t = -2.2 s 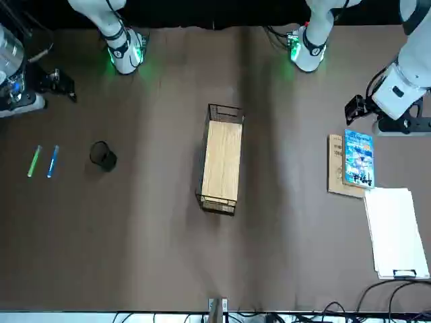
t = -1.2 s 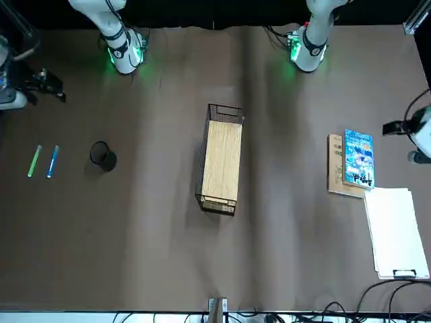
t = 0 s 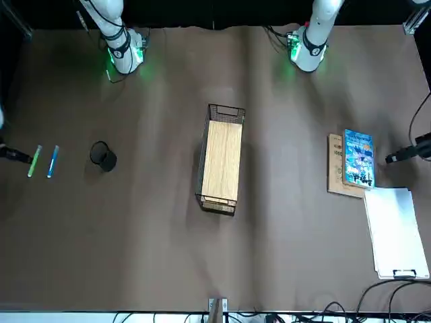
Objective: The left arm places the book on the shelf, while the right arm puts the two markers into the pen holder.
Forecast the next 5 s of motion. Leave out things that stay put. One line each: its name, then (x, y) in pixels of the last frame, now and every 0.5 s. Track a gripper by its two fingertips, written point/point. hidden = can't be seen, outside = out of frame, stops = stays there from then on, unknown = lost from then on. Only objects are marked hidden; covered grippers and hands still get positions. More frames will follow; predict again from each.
blue illustrated book: (359, 159) (359, 159) (359, 159) (359, 159) (358, 159) (357, 159) (358, 160) (349, 158) (335, 154) (319, 151) (283, 147)
blue marker: (53, 161) (53, 161) (53, 161) (53, 161) (54, 161) (53, 163) (40, 163) (44, 159) (56, 152) (68, 145) (84, 148)
left gripper: (33, 162)/(32, 159) (50, 171)/(49, 168) (53, 175)/(54, 171) (53, 174)/(54, 170) (52, 173)/(54, 170) (52, 172)/(53, 168) (42, 174)/(41, 169) (47, 169)/(45, 164) (58, 162)/(57, 156) (69, 154)/(69, 148) (81, 154)/(81, 149)
right gripper: (387, 161)/(386, 158) (376, 167)/(375, 164) (373, 170)/(372, 166) (372, 171)/(371, 168) (369, 172)/(368, 169) (367, 172)/(367, 170) (370, 172)/(369, 170) (362, 170)/(362, 168) (350, 167)/(349, 165) (336, 165)/(335, 163) (298, 161)/(297, 159)

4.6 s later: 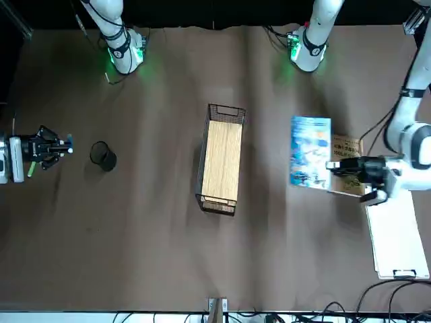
blue illustrated book: (310, 153) (276, 146) (260, 147) (244, 146) (240, 146) (236, 146) (233, 146) (231, 147) (228, 149) stops
blue marker: (70, 143) (87, 149) (94, 153) (105, 154) (104, 154) (102, 154) stops
left gripper: (70, 151)/(70, 145) (83, 155)/(84, 150) (90, 157)/(90, 151) (90, 164)/(87, 143) (68, 164)/(65, 147) (43, 162)/(42, 153) (22, 162)/(22, 159) (27, 168)/(27, 165) (35, 172)/(36, 168) (35, 171)/(36, 167) (41, 171)/(40, 166)
right gripper: (327, 167)/(326, 164) (291, 159)/(290, 157) (275, 159)/(275, 157) (258, 158)/(258, 156) (253, 157)/(253, 155) (250, 157)/(250, 155) (246, 156)/(246, 154) (244, 158)/(244, 156) (240, 160)/(240, 157) (243, 164)/(242, 157) (248, 168)/(247, 158)

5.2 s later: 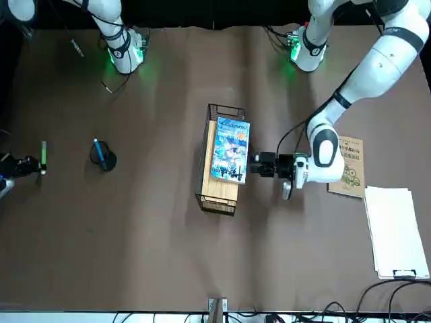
green marker: (44, 157) (61, 149) (86, 151) (92, 154) (97, 157) (100, 159) stops
left gripper: (46, 170)/(45, 166) (58, 161)/(59, 155) (81, 158)/(81, 151) (81, 159)/(80, 151) (82, 160)/(80, 150) (79, 160)/(77, 149) (71, 157)/(71, 147) (75, 146)/(76, 142) (76, 140)/(76, 137) (77, 136)/(77, 133) (77, 132)/(77, 127)
right gripper: (251, 170)/(251, 158) (271, 169)/(271, 160) (294, 168)/(294, 164) (320, 155)/(320, 150) (347, 141)/(346, 135) (362, 133)/(360, 126) (355, 134)/(354, 128) (359, 130)/(358, 123) stops

